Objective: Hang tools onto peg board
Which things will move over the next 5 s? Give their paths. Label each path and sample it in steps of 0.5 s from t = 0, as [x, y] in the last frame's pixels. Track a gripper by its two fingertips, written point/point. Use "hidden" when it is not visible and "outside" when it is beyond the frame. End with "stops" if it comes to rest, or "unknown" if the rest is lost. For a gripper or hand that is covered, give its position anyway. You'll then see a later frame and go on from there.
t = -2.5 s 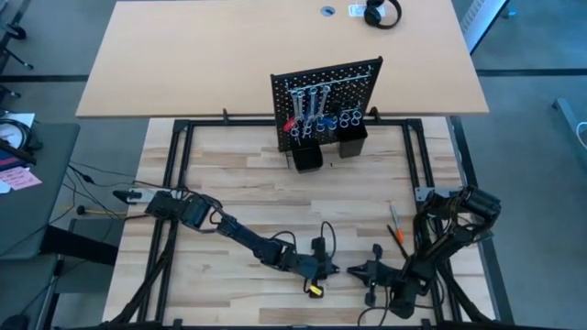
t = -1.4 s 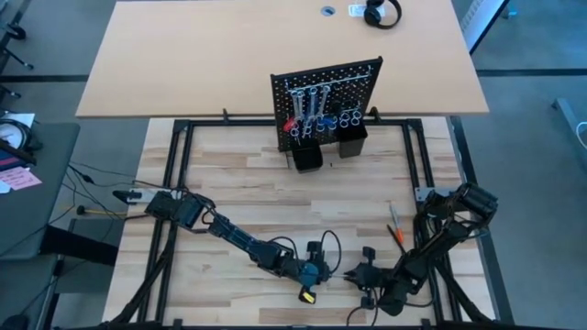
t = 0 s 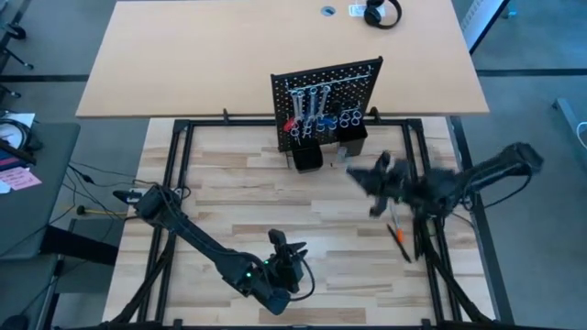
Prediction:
silver wrench: [345, 161] [348, 113] [346, 101] [345, 99] [344, 100] [343, 101] stops
robot's right gripper: [347, 173]/[347, 172] [347, 116]/[348, 115] [340, 109]/[341, 109] [342, 105]/[342, 105] [340, 108]/[340, 107] [339, 108]/[339, 108] [340, 108]/[340, 108] [338, 110]/[339, 110] [341, 115]/[344, 112] [349, 146]/[354, 139] [355, 217]/[358, 210]

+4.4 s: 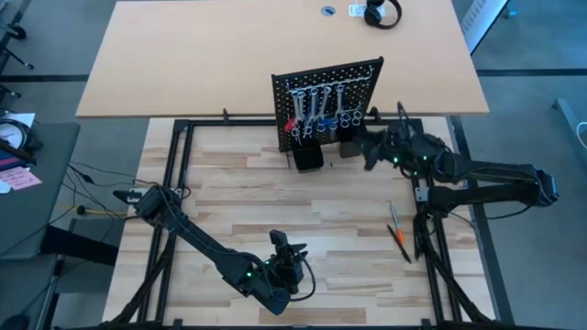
black pen: [399, 244] [399, 244] hidden [399, 243] [398, 242] [396, 241] [358, 267] [330, 266] [326, 263] [326, 261] [330, 256]
robot's left gripper: [306, 245]/[307, 251] [297, 239]/[299, 245] [293, 239]/[295, 245] [318, 240]/[317, 246] [320, 239]/[320, 246] [322, 242]/[322, 249] [327, 252]/[327, 259] [330, 257]/[327, 268] [326, 257]/[322, 269] [325, 259]/[323, 264] [321, 257]/[321, 258]
robot's right gripper: [351, 135]/[356, 130] [349, 204]/[353, 197] [387, 251]/[391, 246] [403, 261]/[410, 253] [403, 254]/[412, 247] [401, 255]/[405, 251] [371, 274]/[371, 272] [344, 274]/[345, 272] [339, 270]/[339, 267] [339, 268]/[340, 266] [354, 264]/[357, 254]

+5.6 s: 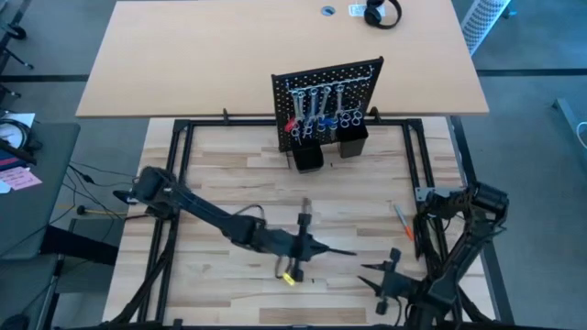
black pen: [336, 250] [318, 247] [303, 246] [305, 247] [317, 228] [331, 184] [346, 140] hidden hidden hidden hidden
robot's left gripper: [328, 249]/[328, 249] [308, 247]/[308, 247] [307, 250]/[307, 251] [306, 252]/[306, 253] [310, 247]/[308, 253] [312, 235]/[311, 243] stops
robot's right gripper: [358, 276]/[361, 265] [344, 280]/[347, 267] [313, 269]/[316, 248] [309, 267]/[311, 254] [329, 226]/[330, 222] [357, 138]/[359, 136] [352, 119]/[355, 118] [345, 132]/[350, 127] [352, 172]/[359, 162] [394, 218]/[402, 211] [397, 216]/[404, 211]

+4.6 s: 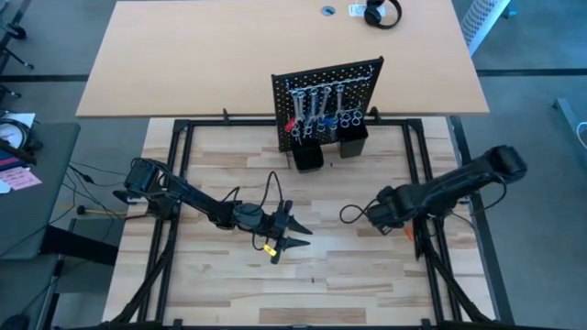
orange and grey pen: [403, 221] [402, 222] [401, 223] hidden hidden hidden [343, 131] [345, 125] hidden hidden hidden
robot's right gripper: [395, 218]/[403, 212] [399, 218]/[406, 213] [396, 225]/[401, 218] [382, 232]/[385, 226] [367, 227]/[367, 225] [337, 177]/[339, 175] [340, 129]/[342, 127] [341, 118]/[344, 116] [341, 132]/[351, 122] [365, 195]/[374, 185] [416, 227]/[418, 223]

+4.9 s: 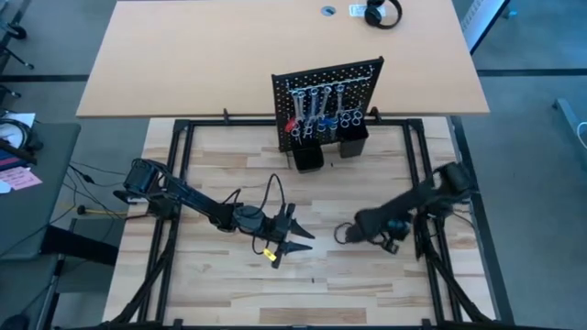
black pen: [416, 240] [416, 240] [413, 249] stops
robot's right gripper: [408, 229]/[411, 222] [424, 242]/[424, 241] [402, 253]/[403, 252] [381, 254]/[381, 250] [381, 255]/[372, 247] [368, 253]/[367, 252] [347, 197]/[348, 195] [356, 133]/[357, 132] [347, 125]/[349, 123] [349, 129]/[358, 121] [369, 219]/[367, 208]

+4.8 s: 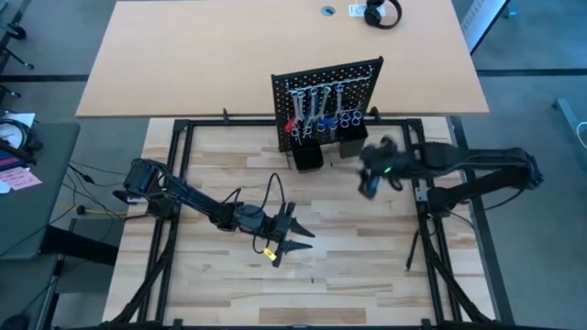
black pen: [412, 251] hidden [412, 251] [386, 232] [359, 212] [330, 176] [317, 160] [317, 160] [317, 160] [322, 164] [313, 209]
robot's left gripper: [315, 238]/[313, 247] [314, 238]/[312, 247] [314, 238]/[313, 247] [314, 238]/[312, 247] [314, 239]/[312, 248] [314, 239]/[312, 248] [293, 235]/[291, 244] [282, 232]/[281, 242] stops
robot's right gripper: [353, 167]/[360, 156] [410, 248]/[403, 239] [415, 269]/[404, 259] [404, 261]/[402, 258] [359, 253]/[359, 252] [339, 208]/[339, 206] [319, 204]/[322, 194] [324, 173]/[331, 164] [321, 174]/[326, 168] [326, 183]/[326, 183] [331, 221]/[331, 221]

